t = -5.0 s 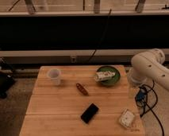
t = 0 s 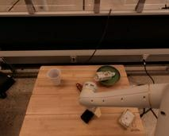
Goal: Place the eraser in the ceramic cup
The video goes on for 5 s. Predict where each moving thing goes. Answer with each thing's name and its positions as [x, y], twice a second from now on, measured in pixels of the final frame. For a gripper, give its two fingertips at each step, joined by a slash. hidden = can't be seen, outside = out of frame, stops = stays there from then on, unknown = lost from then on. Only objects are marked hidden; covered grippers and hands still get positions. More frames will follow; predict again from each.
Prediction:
robot's right gripper: [98, 117]/[84, 105] [97, 117]/[83, 106] [96, 118]/[81, 107] [95, 118]/[80, 108] [94, 118]/[79, 108] [93, 117]/[78, 106] [88, 109]/[82, 105] [85, 105]/[84, 104] [85, 106]/[82, 104] [86, 107]/[81, 104] [95, 113]/[80, 103]

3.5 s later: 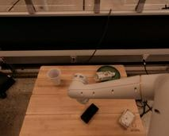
black eraser: [90, 113] [90, 113] [90, 113] [90, 113] [90, 113] [90, 113] [90, 113] [90, 114] [91, 114] [91, 109] [88, 99]
robot's right gripper: [85, 105]/[84, 104] [85, 106]/[82, 104] [86, 107]/[81, 104] [95, 113]/[80, 103] [97, 117]/[81, 106] [98, 116]/[82, 106] [100, 117]/[84, 106] [98, 118]/[86, 109] [94, 115]/[92, 113] [93, 109]/[92, 108] [89, 98]/[88, 97]

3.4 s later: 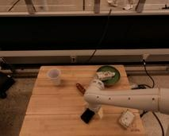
black eraser: [90, 113] [91, 115] [91, 110] [88, 101] [84, 91] [78, 82] [72, 75] [67, 71] [62, 69] [57, 67] [56, 67]
robot's right gripper: [99, 118]/[85, 108] [95, 115]/[90, 112] [93, 111]/[92, 111] [90, 99]/[89, 99] [87, 91]/[86, 90] [79, 82]/[78, 81] [73, 75]/[72, 75] [67, 69]/[66, 69] [63, 67]/[62, 66] [59, 65]/[57, 65] [58, 66]/[56, 65]

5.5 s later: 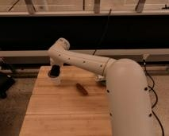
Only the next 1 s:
black eraser: [56, 69] [55, 73] [55, 76]
robot's right gripper: [63, 68]/[50, 66] [64, 69]/[47, 67] [64, 70]/[46, 68]

